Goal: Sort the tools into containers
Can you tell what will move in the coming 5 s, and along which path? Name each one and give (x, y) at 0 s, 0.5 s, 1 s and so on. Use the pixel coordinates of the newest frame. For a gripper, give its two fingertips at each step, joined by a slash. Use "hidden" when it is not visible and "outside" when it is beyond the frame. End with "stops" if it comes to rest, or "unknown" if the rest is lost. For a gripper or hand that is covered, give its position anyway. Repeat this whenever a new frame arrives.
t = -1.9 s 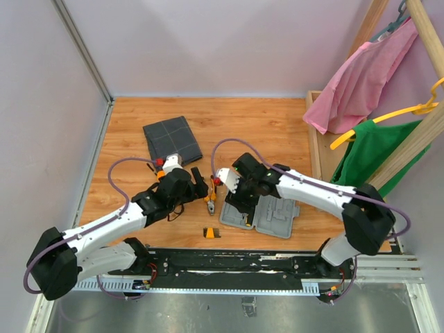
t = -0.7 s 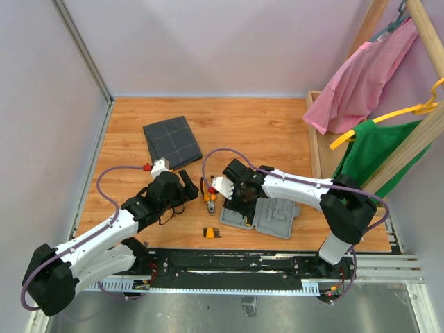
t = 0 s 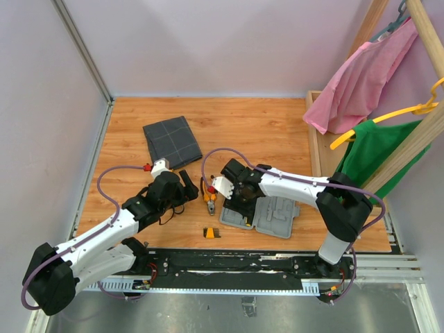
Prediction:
robot's left gripper: (176, 196)/(197, 188) (175, 195)/(196, 189) (192, 196)/(210, 195) (200, 198)/(216, 198) (207, 198)/(222, 199) (214, 201)/(228, 202) (219, 202)/(230, 203) (241, 211)/(244, 211) (243, 214)/(243, 214) stops
robot's right gripper: (244, 215)/(247, 205) (238, 206)/(243, 196) (248, 184)/(254, 181) (249, 185)/(252, 185) (250, 185)/(252, 185) (251, 182)/(254, 182) (249, 186)/(252, 186) stops

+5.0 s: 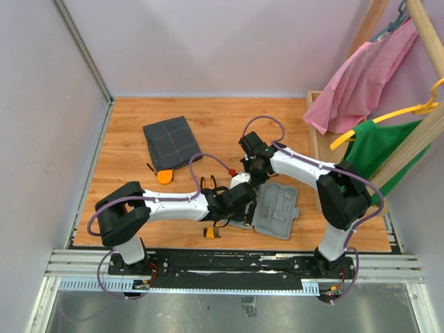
black and yellow screwdriver: (252, 207) (252, 207) (252, 207) (252, 207) (251, 207) (250, 208) (246, 210) stops
robot's left gripper: (242, 214)/(244, 214) (243, 213)/(245, 213) (242, 213)/(243, 214) (239, 219)/(240, 219) (234, 219)/(236, 220) (234, 209)/(240, 211) (231, 212)/(236, 214) (232, 217)/(237, 218) (236, 217)/(239, 218) stops
robot's right gripper: (250, 186)/(252, 186) (250, 186)/(252, 186) (250, 186)/(252, 186) (250, 186)/(252, 186) (250, 186)/(252, 186) (248, 187)/(251, 187) (243, 190)/(246, 190) stops

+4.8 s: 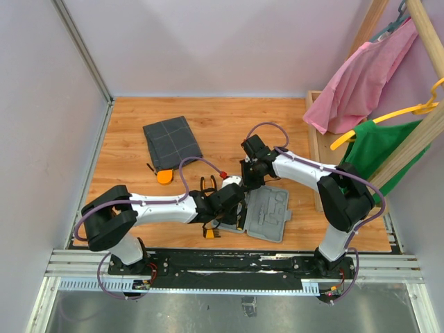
grey tool case: (250, 210) (250, 210) (254, 208) (257, 207) stops
robot's left gripper: (235, 219)/(237, 219) (236, 220)/(236, 220) (235, 222)/(235, 222) (240, 223)/(240, 223) (251, 226)/(251, 226) (236, 227)/(237, 227) (224, 200)/(231, 201) (202, 193)/(209, 193) (198, 190)/(206, 190) stops
robot's right gripper: (242, 191)/(244, 191) (242, 191)/(244, 191) (242, 192)/(244, 192) (243, 193)/(245, 193) (244, 193)/(246, 193) (243, 191)/(245, 191) (243, 193)/(247, 192) (243, 181)/(253, 179) (257, 189)/(277, 183) (256, 199)/(275, 191) (254, 202)/(269, 195)

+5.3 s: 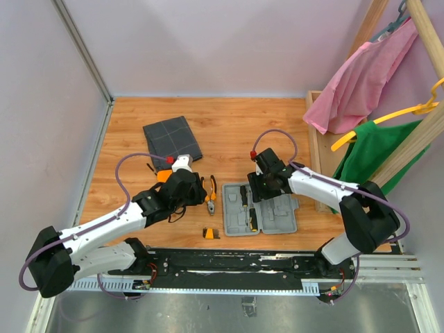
grey tool case: (259, 209) (258, 208) (260, 204) (262, 200) stops
black and yellow screwdriver: (252, 212) (251, 212) (255, 205) stops
slim black screwdriver: (245, 205) (243, 205) (248, 198) stops
robot's left gripper: (199, 193)/(206, 192) (196, 193)/(204, 192) (195, 193)/(202, 191) (194, 192)/(201, 191) (193, 195)/(200, 193) (192, 195)/(199, 194) (192, 195)/(199, 194) (192, 195)/(199, 194) (190, 196)/(198, 195) (187, 196)/(197, 195) (196, 189)/(207, 187)
robot's right gripper: (254, 200)/(265, 197) (252, 199)/(258, 198) (257, 193)/(262, 193) (253, 180)/(263, 180) (244, 178)/(254, 177) (244, 182)/(251, 182) (246, 181)/(252, 180) (246, 182)/(252, 181) (242, 182)/(254, 180) (249, 188)/(263, 185) (264, 204)/(278, 202)

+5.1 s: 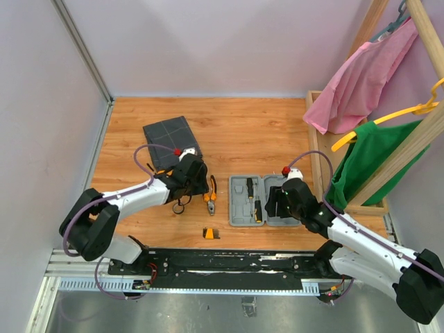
orange-handled pliers: (210, 195) (210, 195) (206, 195) (211, 195) (216, 196) (220, 198) (225, 199) (235, 197) (244, 196) (241, 197) (241, 193)
robot's left gripper: (197, 189)/(208, 187) (201, 188)/(207, 187) (200, 189)/(203, 188) (203, 184)/(206, 184) (214, 189)/(217, 188) (218, 189)/(221, 188) (214, 186)/(224, 185) (203, 185)/(220, 183) (199, 187)/(216, 184) (197, 190)/(215, 187) (197, 191)/(214, 188)
robot's right gripper: (266, 206)/(280, 205) (268, 206)/(282, 206) (268, 204)/(282, 204) (250, 183)/(264, 185) (229, 188)/(239, 188) (222, 191)/(227, 192) (225, 192)/(229, 192) (241, 187)/(245, 187) (247, 189)/(250, 191) (244, 191)/(247, 192) (241, 188)/(245, 189)

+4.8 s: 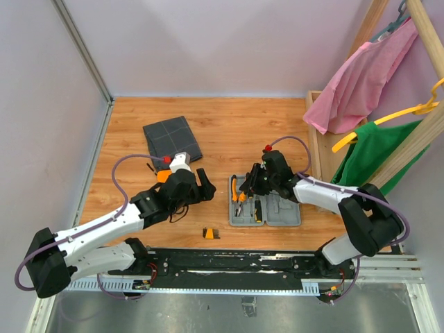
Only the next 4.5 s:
orange-handled pliers: (239, 195) (243, 188) (245, 176) (239, 165) (238, 164) (239, 165) (239, 165) (241, 167) (242, 169) (245, 170)
robot's left gripper: (197, 191)/(215, 187) (203, 189)/(219, 188) (217, 184)/(230, 187) (230, 187)/(238, 193) (236, 185)/(239, 187) (237, 187)/(238, 187) (235, 185)/(236, 185) (238, 186)/(238, 187) (241, 190)/(242, 190) (242, 190)/(243, 190)
robot's right gripper: (241, 188)/(244, 189) (246, 182)/(250, 183) (248, 171)/(250, 171) (243, 160)/(243, 161) (242, 160)/(242, 160) (246, 164)/(248, 166) (252, 163)/(266, 164) (233, 173)/(250, 172) (230, 168)/(248, 170) (235, 165)/(247, 167)

